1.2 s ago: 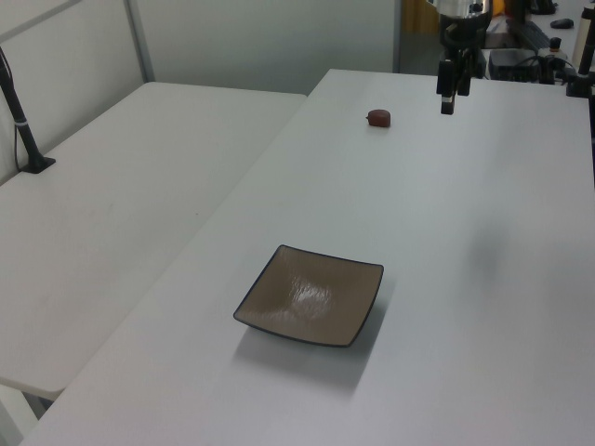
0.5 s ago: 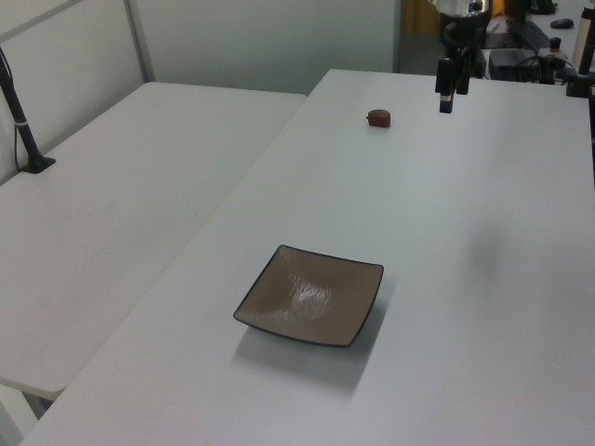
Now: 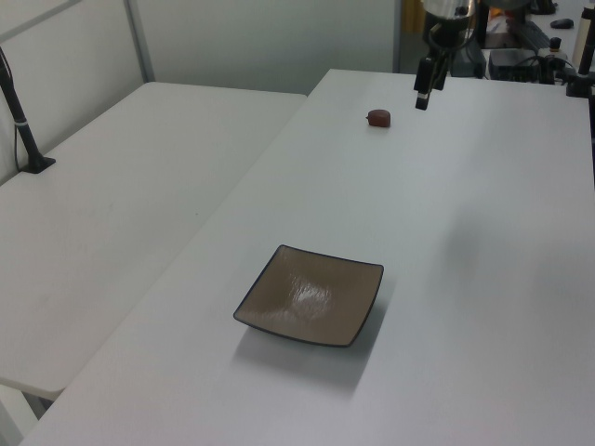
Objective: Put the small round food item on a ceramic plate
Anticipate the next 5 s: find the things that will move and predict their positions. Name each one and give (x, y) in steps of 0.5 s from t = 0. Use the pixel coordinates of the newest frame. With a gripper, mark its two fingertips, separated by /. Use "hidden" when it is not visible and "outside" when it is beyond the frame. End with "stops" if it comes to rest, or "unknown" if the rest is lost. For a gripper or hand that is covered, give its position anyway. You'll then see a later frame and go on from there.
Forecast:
small round reddish-brown food item: (378, 118) (378, 118) (378, 118) (378, 118) (378, 118) (378, 118) (378, 114) (373, 110) (370, 134) (353, 170) (329, 213)
gripper: (436, 90)/(421, 109) (414, 76)/(399, 97) (404, 90)/(388, 109) (393, 89)/(376, 107) (390, 95)/(373, 113) (388, 104)/(373, 123) (382, 112)/(377, 119) (374, 100)/(372, 102) (373, 134)/(371, 136) (357, 172)/(354, 173) (328, 212)/(324, 213)

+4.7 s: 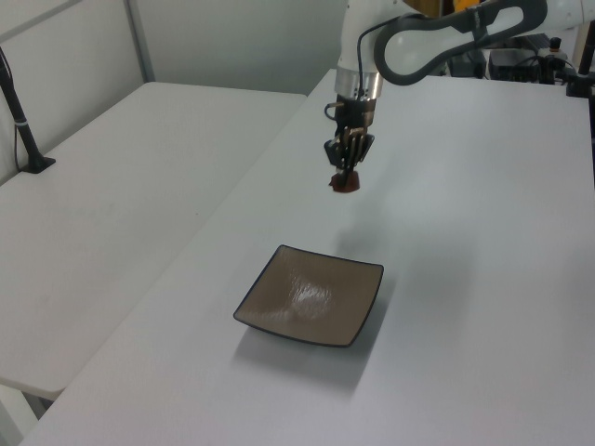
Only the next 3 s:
small round reddish-brown food item: (345, 181) (322, 227) (313, 275) (313, 299) stops
gripper: (346, 185)/(343, 186) (321, 224)/(316, 226) (315, 257)/(298, 264) (319, 245)/(291, 256) (355, 215)/(332, 235) (414, 158)/(402, 184) (454, 116)/(438, 135)

